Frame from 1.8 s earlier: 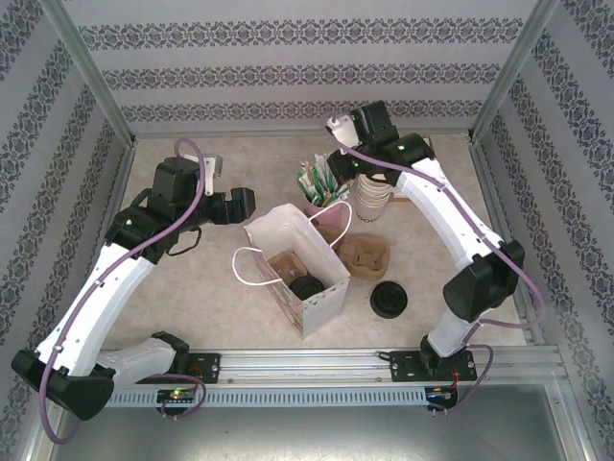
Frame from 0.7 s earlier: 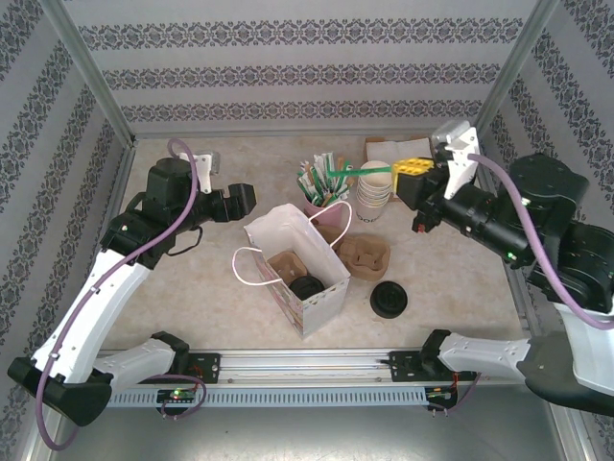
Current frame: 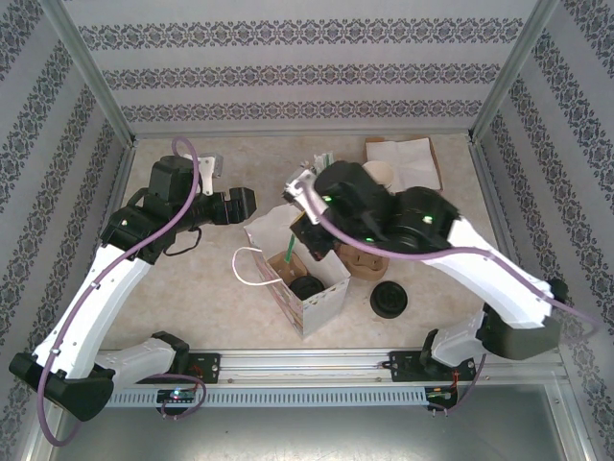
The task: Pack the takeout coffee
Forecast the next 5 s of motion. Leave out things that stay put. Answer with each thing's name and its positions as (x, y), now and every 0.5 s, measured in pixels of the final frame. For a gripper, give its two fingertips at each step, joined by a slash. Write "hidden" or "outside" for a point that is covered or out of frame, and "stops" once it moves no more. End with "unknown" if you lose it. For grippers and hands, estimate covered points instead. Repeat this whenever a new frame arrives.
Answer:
green wrapped straw: (293, 239) (289, 269) (288, 281) stops
white paper napkin: (403, 168) (403, 168) (403, 168) (403, 168) (403, 168) (403, 168) (403, 168) (403, 168) (403, 167) (406, 150) (411, 121)
robot's left gripper: (224, 199)/(253, 199) (224, 201)/(253, 201) (224, 202)/(253, 202) (225, 203)/(254, 204) (229, 205)/(257, 206) (233, 210)/(260, 212) (233, 210)/(259, 213) stops
robot's right gripper: (295, 226)/(296, 225) (281, 240)/(292, 230) (331, 188)/(344, 182) (423, 158)/(438, 162) (410, 167)/(423, 171) (404, 176)/(417, 179) (404, 182)/(414, 183) (406, 187)/(412, 187) (409, 184)/(411, 184) (416, 165)/(416, 165) (427, 140)/(428, 140)

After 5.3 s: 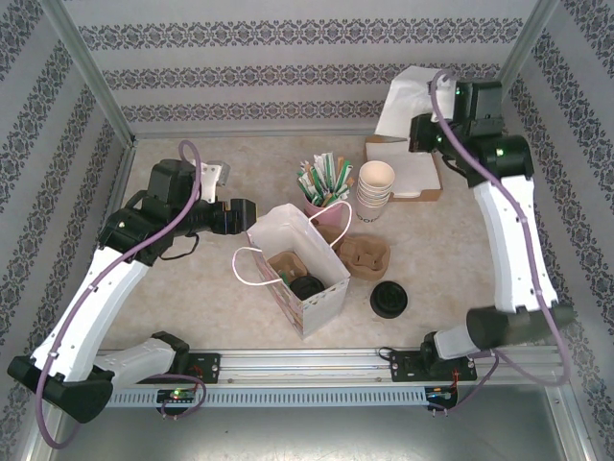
white paper napkin: (414, 104) (378, 139) (342, 174) (306, 208) (303, 214) (308, 212) (301, 219) (283, 245) (293, 251) (295, 260) (297, 271)
robot's right gripper: (416, 126)/(417, 126) (332, 175)/(332, 174) (309, 204)/(310, 204) (344, 199)/(345, 198) (343, 201)/(344, 200) (331, 203)/(332, 202) (306, 223)/(306, 222) (289, 249)/(289, 248) (298, 247)/(298, 246) (299, 240)/(299, 239) (290, 249)/(295, 243)

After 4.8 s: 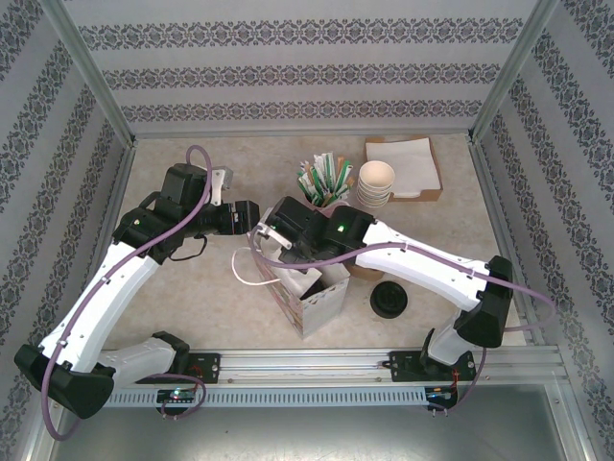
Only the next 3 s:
robot's left gripper: (232, 214)/(258, 214) (229, 214)/(255, 214) (219, 198)/(252, 200) (183, 154)/(221, 148) (160, 201)/(194, 188) (161, 220)/(194, 209) (171, 221)/(204, 216)
robot's right gripper: (291, 247)/(293, 245) (291, 249)/(300, 240) (312, 231)/(329, 219) (407, 172)/(449, 171) (447, 193)/(482, 209) (413, 217)/(448, 223) (409, 209)/(443, 213)

